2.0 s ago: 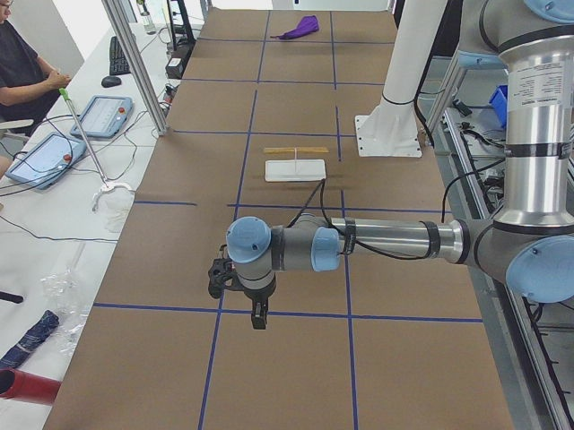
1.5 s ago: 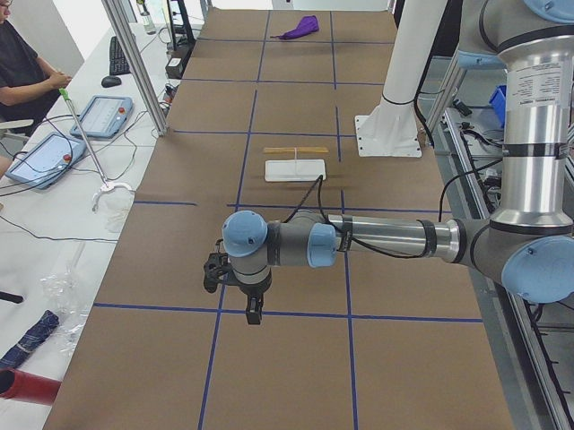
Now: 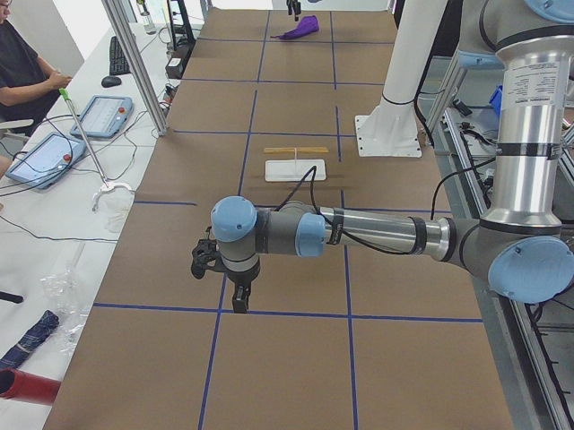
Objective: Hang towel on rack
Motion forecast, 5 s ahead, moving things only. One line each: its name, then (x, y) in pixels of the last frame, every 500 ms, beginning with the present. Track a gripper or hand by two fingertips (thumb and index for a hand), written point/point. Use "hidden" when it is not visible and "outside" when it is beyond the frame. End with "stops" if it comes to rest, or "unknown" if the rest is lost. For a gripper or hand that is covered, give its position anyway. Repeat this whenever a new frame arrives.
purple towel: (302, 28) (302, 28) (302, 28) (302, 28) (301, 30) (299, 30) (287, 20) (273, 13) (267, 25) (262, 40) (264, 53)
hand on the left: (65, 75)/(71, 79) (64, 73)/(70, 77) (63, 71)/(68, 74) (62, 68)/(69, 73) (59, 64)/(70, 70) (51, 60)/(58, 58) (64, 70)/(72, 72) (65, 76)/(72, 78) (64, 80)/(71, 81) stops
hand on the right: (63, 73)/(70, 77) (63, 72)/(71, 77) (64, 71)/(71, 77) (63, 69)/(70, 75) (56, 61)/(64, 67) (49, 56)/(58, 59) (63, 66)/(71, 71) (65, 74)/(72, 77) stops
robot's left gripper: (244, 307)/(250, 274) (244, 306)/(250, 274) (242, 305)/(249, 273) (241, 305)/(248, 272) (241, 304)/(248, 271) (240, 301)/(248, 269) (227, 286)/(238, 255) (210, 264)/(226, 237) (203, 230)/(217, 204) (207, 189)/(217, 164) (223, 162)/(226, 136)
robot's right gripper: (296, 23)/(290, 18) (301, 30)/(294, 24) (305, 33)/(299, 28) (306, 35)/(300, 30) (303, 36)/(299, 33) (298, 29)/(297, 29) (288, 15)/(287, 15) (274, 6)/(273, 5) (262, 8)/(262, 8) (258, 24)/(258, 24) (266, 54)/(265, 54)

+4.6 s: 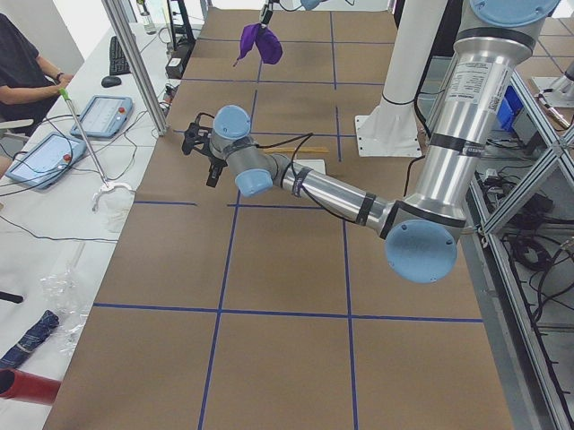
purple towel: (260, 44) (266, 57) (271, 69) (276, 79) (280, 81) (283, 82) (283, 82) (283, 82) (266, 105) (267, 113) (280, 107)
hand on the left: (64, 83)/(69, 84) (64, 82)/(70, 84) (64, 81)/(70, 83) (65, 80)/(71, 82) (65, 79)/(71, 81) (65, 77)/(72, 79) (63, 70)/(74, 75) (64, 80)/(71, 81) (65, 72)/(73, 77) (65, 76)/(71, 80) (64, 83)/(70, 85)
robot's left gripper: (211, 181)/(220, 156) (230, 150)/(230, 125) (261, 112)/(254, 89) (271, 96)/(262, 74) (267, 91)/(256, 70) (267, 90)/(256, 69) (266, 86)/(259, 73) (263, 80)/(262, 79) (261, 79)/(261, 79) (261, 79)/(260, 78) (257, 74)/(256, 73)
robot's right gripper: (260, 33)/(259, 33) (269, 61)/(268, 61) (273, 68)/(273, 68) (275, 67)/(275, 66) (280, 68)/(279, 68) (282, 68)/(281, 68) (283, 68)/(282, 68) (283, 69)/(283, 68) (290, 67)/(285, 66) (310, 57)/(303, 53) (302, 47)/(298, 39)

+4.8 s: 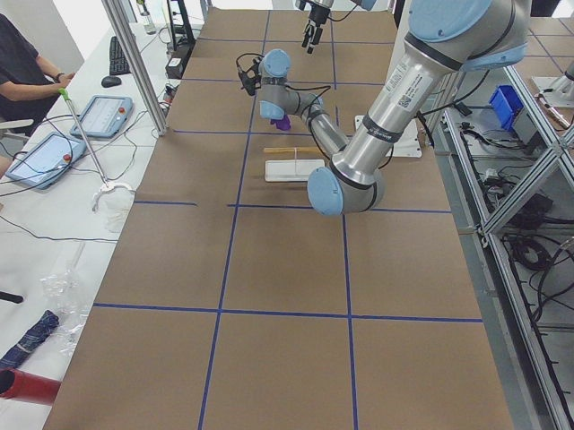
purple towel: (277, 107) (283, 107) (289, 107) (298, 114) (298, 129) (293, 140) (287, 150) (281, 159) stops
hand on the left: (64, 84)/(69, 86) (64, 81)/(71, 83) (65, 78)/(72, 79) (67, 72)/(72, 79) (65, 77)/(71, 80) (65, 77)/(71, 80) (65, 76)/(71, 80) (65, 78)/(71, 81) (65, 74)/(71, 79) stops
robot's left gripper: (260, 78)/(259, 77) (261, 72)/(260, 71) (276, 78)/(276, 78) (291, 90)/(291, 89) (282, 111)/(282, 110) (271, 141)/(271, 140) (269, 161)/(268, 160) (269, 176)/(268, 175) (277, 187)/(275, 170) (269, 193)/(273, 175) (249, 208)/(260, 190)
robot's right gripper: (306, 52)/(301, 45) (299, 40)/(296, 31) (298, 29)/(295, 17) (294, 15)/(290, 5) (289, 12)/(285, 5) (285, 11)/(283, 4) (284, 9)/(282, 2) (284, 8)/(283, 1) stops

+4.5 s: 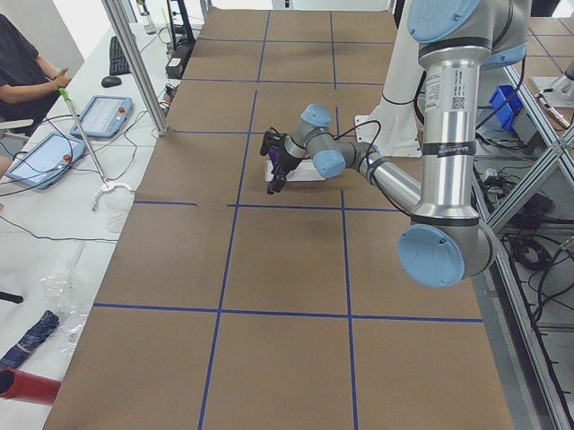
hand on the left: (66, 69)/(72, 78) (66, 73)/(72, 79) (66, 76)/(72, 79) (65, 78)/(72, 80) (65, 78)/(72, 80) (63, 83)/(68, 85) (62, 85)/(66, 88) (63, 84)/(68, 86) stops
robot's left gripper: (269, 193)/(273, 175) (249, 209)/(259, 191) (223, 250)/(240, 230) (227, 304)/(243, 276) (237, 311)/(250, 280) (237, 310)/(250, 279) (237, 309)/(249, 279) (237, 309)/(249, 279) (236, 309)/(249, 278) stops
robot's right gripper: (286, 8)/outside (287, 8)/(287, 0) (289, 6)/outside (292, 4)/outside (295, 5)/outside (297, 4)/outside (297, 4)/outside (295, 3)/outside (291, 1)/outside stops

